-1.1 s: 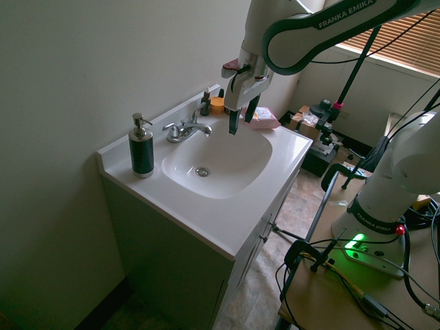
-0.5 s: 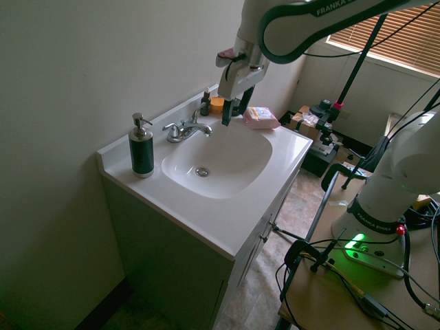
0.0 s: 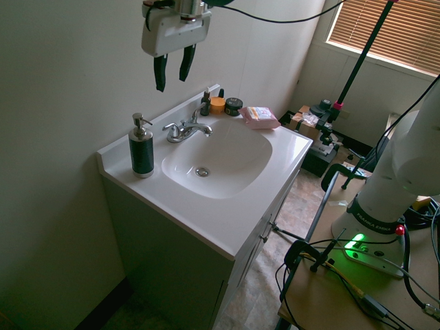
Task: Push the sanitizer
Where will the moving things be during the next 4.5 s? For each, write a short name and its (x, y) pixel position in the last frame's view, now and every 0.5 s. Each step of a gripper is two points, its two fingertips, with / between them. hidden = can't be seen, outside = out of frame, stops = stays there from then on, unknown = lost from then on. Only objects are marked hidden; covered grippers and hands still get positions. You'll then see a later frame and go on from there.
robot gripper: (162, 91)/(182, 80) (148, 91)/(166, 82) (136, 93)/(151, 85) (138, 100)/(146, 96) (140, 109)/(143, 108) (142, 114)/(144, 113) (142, 117)/(145, 116) (143, 121)/(146, 120) (147, 100)/(150, 99) (187, 97)/(189, 95)

